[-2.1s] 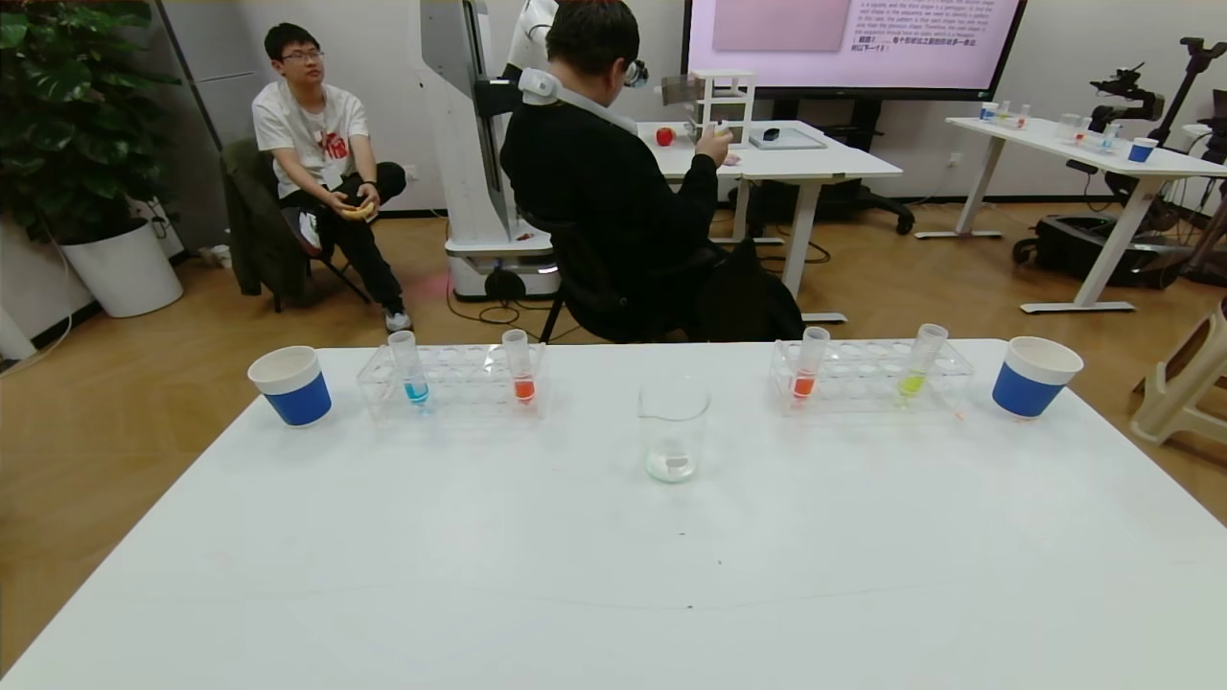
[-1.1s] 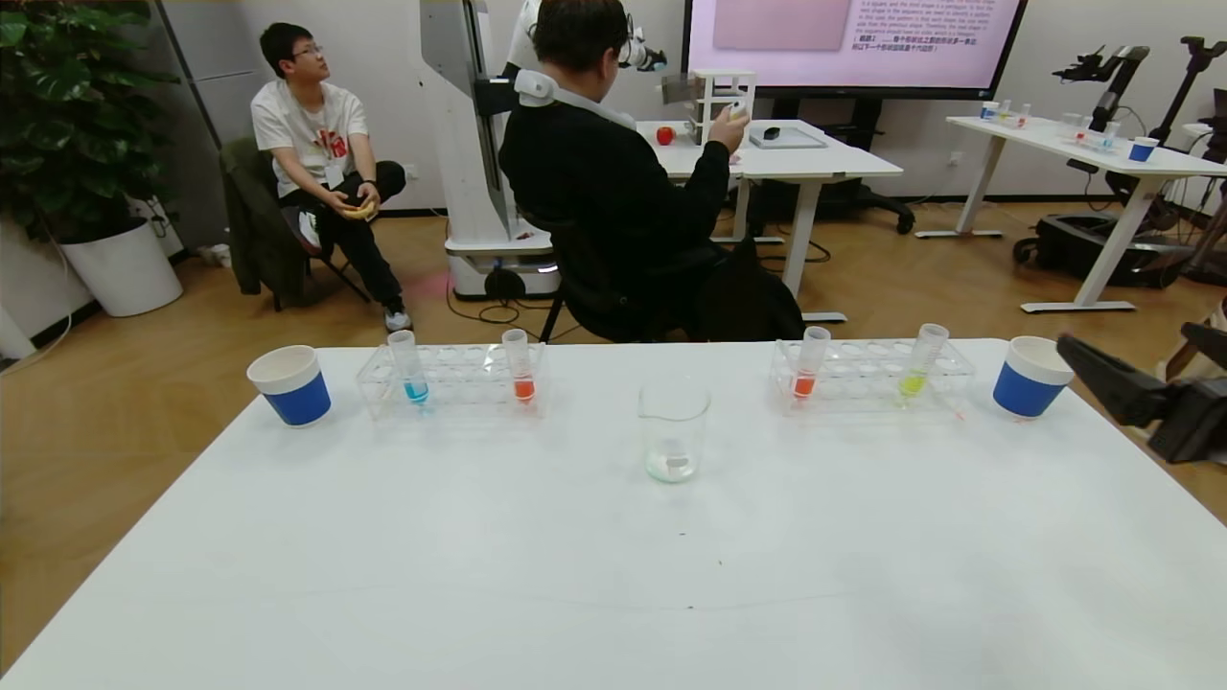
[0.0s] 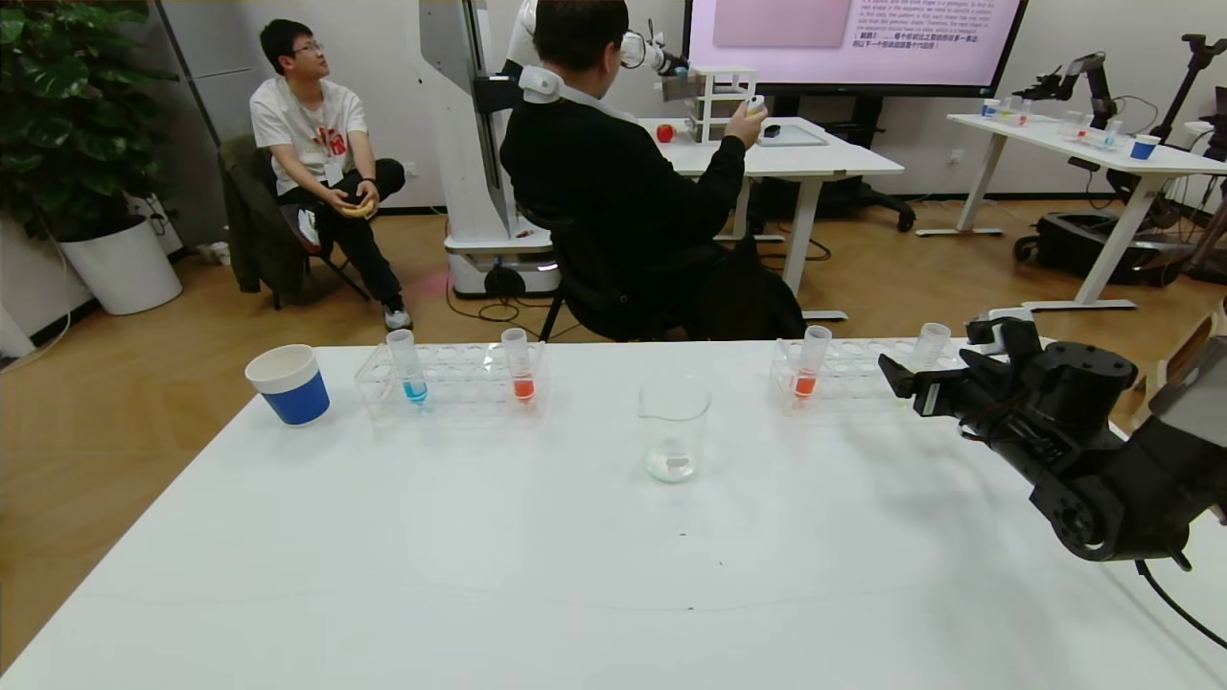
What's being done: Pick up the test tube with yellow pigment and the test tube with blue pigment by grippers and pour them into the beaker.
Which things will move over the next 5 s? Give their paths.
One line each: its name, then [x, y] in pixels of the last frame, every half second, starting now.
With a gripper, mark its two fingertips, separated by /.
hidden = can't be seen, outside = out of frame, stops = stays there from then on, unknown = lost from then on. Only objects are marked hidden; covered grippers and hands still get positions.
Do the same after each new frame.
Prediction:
test tube with yellow pigment: [922, 362] [922, 362] [922, 362] [932, 342] [944, 316] [877, 258] [804, 250] [734, 269] [694, 289] [685, 301] [678, 318]
right gripper: [880, 358]/[962, 353] [878, 339]/[954, 334] [901, 335]/[936, 341] [908, 317]/[944, 322] [919, 291]/[955, 295] [852, 233]/[889, 236] [776, 234]/[807, 227] [701, 266]/[725, 244] [656, 293]/[673, 261] [652, 310]/[664, 276] [644, 328]/[653, 297]

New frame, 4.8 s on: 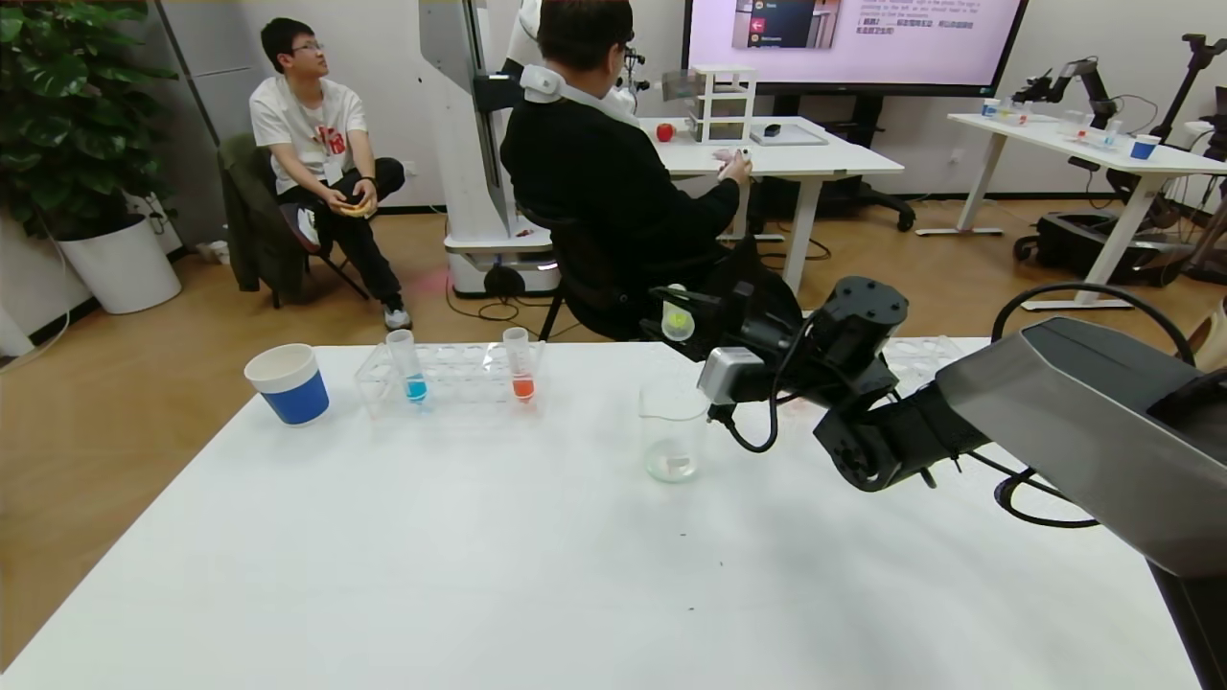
test tube with yellow pigment: [677, 314] [681, 324] [684, 322] [692, 317] [688, 334] [697, 311] [753, 240] [838, 243] [961, 268] [1026, 286] [1071, 303]
right gripper: [642, 324]/[652, 291] [646, 334]/[656, 305] [651, 335]/[657, 306] [656, 331]/[662, 304] [655, 350]/[658, 324] [663, 323]/[670, 294] [716, 234]/[746, 207] [808, 226]/[846, 218] [933, 244]/[970, 246] [1002, 261]/[1037, 265] [1050, 278]/[1085, 281]

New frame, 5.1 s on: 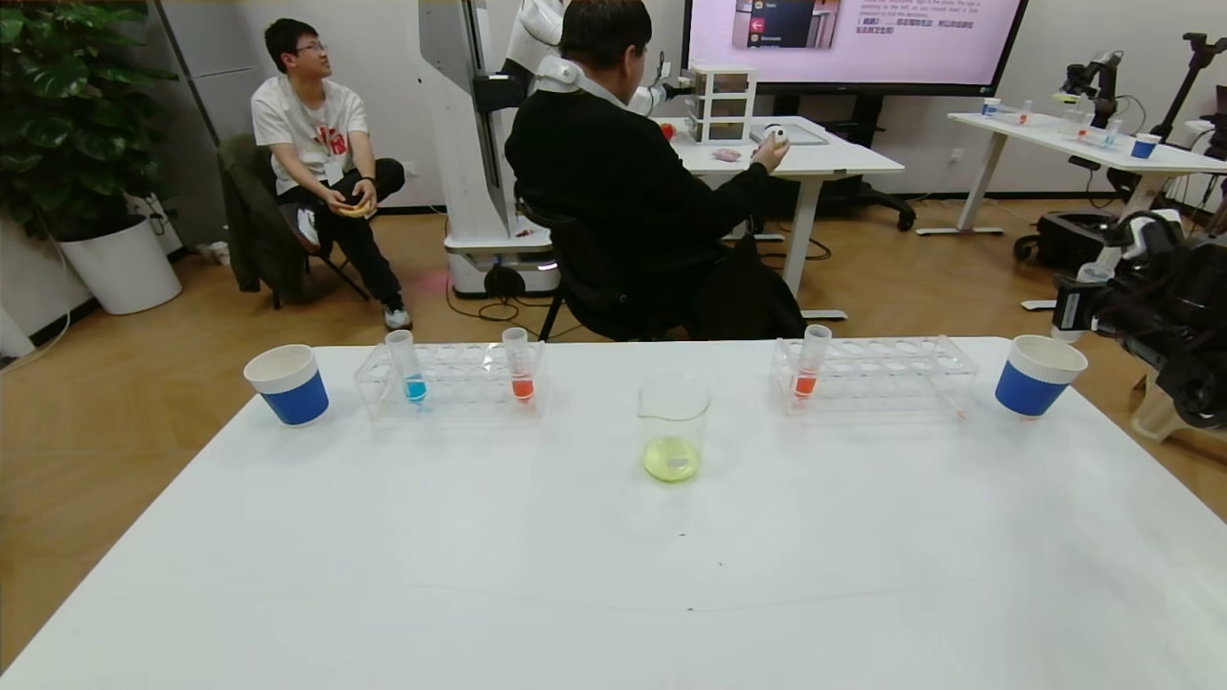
test tube with yellow pigment: [1077, 305] [1063, 329] [1051, 362] [1051, 375] stops
right gripper: [1056, 280]/[1091, 284] [1037, 299]/[1077, 304] [1008, 314]/[1074, 318] [1004, 276]/[1099, 276] [1015, 215]/[1126, 213] [1027, 154]/[1152, 150] outside outside outside outside outside

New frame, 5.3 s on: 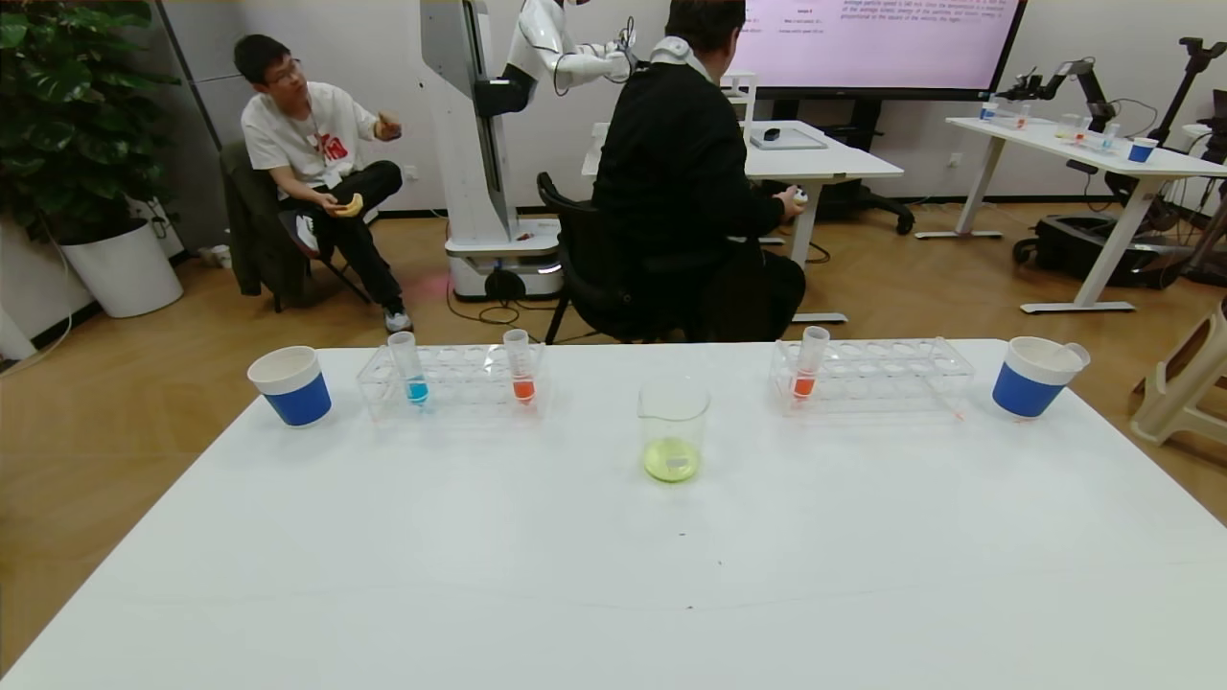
test tube with blue pigment: [408, 370] [408, 370] [408, 370] [408, 370] [408, 370] [408, 370] [408, 370] [408, 370] [408, 370] [406, 359] [399, 326]
left gripper: outside outside outside outside [85, 358]/[226, 361] [246, 337]/[356, 343] [329, 357]/[419, 357] [363, 351]/[444, 347] [385, 349]/[427, 346] [388, 338]/[418, 336] [379, 306]/[412, 303]

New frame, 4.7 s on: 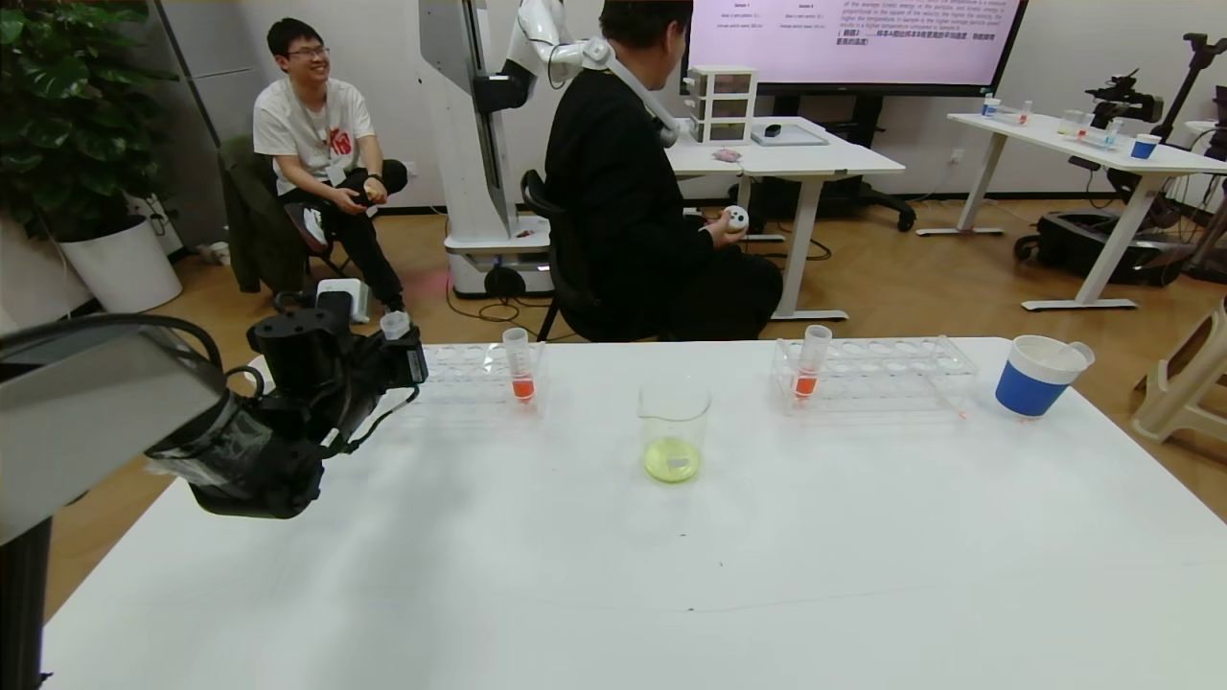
test tube with blue pigment: [405, 353] [400, 303] [483, 251] [538, 270] [594, 288] [635, 305] [646, 319] [656, 328] [664, 329] stops
left gripper: [385, 332]/[416, 330] [380, 284]/[414, 280] [468, 230]/[502, 228] [527, 251]/[558, 260] [586, 272]/[613, 293] [632, 290]/[653, 319] [653, 303]/[661, 335] [670, 314]/[669, 346] [680, 319]/[676, 350] [687, 324]/[681, 354] [688, 331]/[681, 358]

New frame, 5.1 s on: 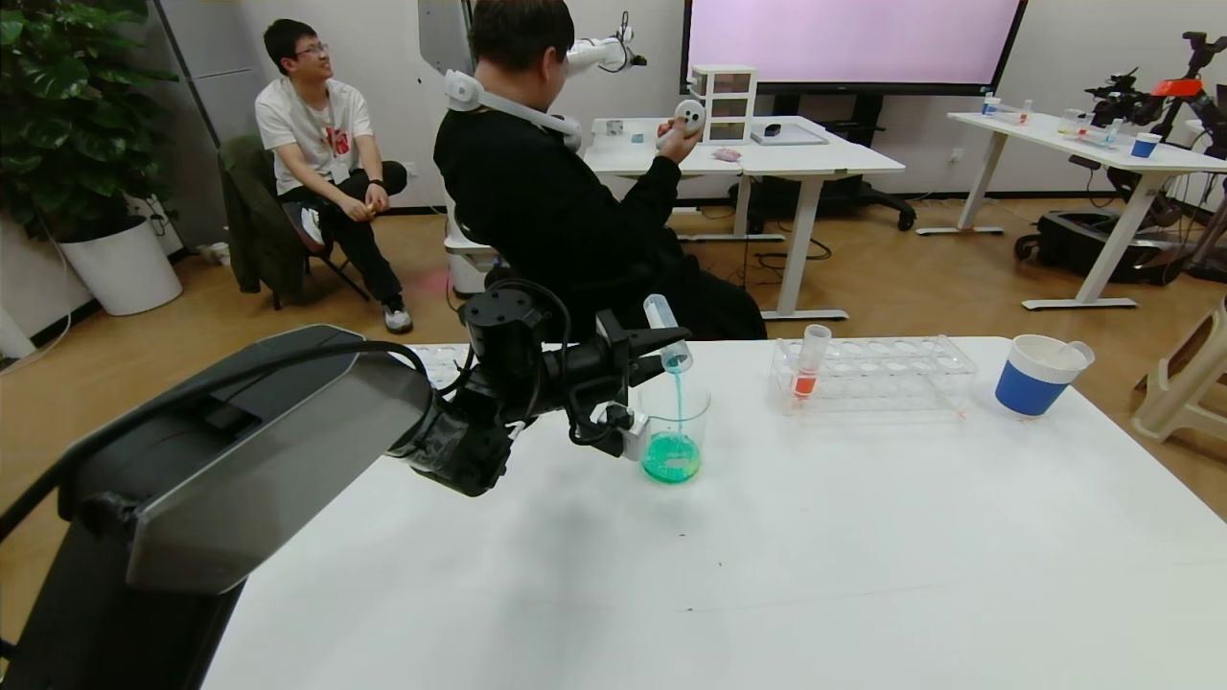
test tube with blue pigment: [669, 335] [667, 337] [671, 321] hidden hidden hidden hidden [307, 274] [278, 293] [264, 309] [268, 330]
left gripper: [688, 332]/[681, 358] [690, 339]/[679, 362] [688, 306]/[684, 344] [617, 276]/[640, 291] [558, 288]/[589, 288] [529, 225]/[562, 225] [418, 207]/[453, 207] [294, 245]/[327, 243] [257, 266]/[291, 262] [243, 281]/[278, 277] [249, 297]/[286, 293]

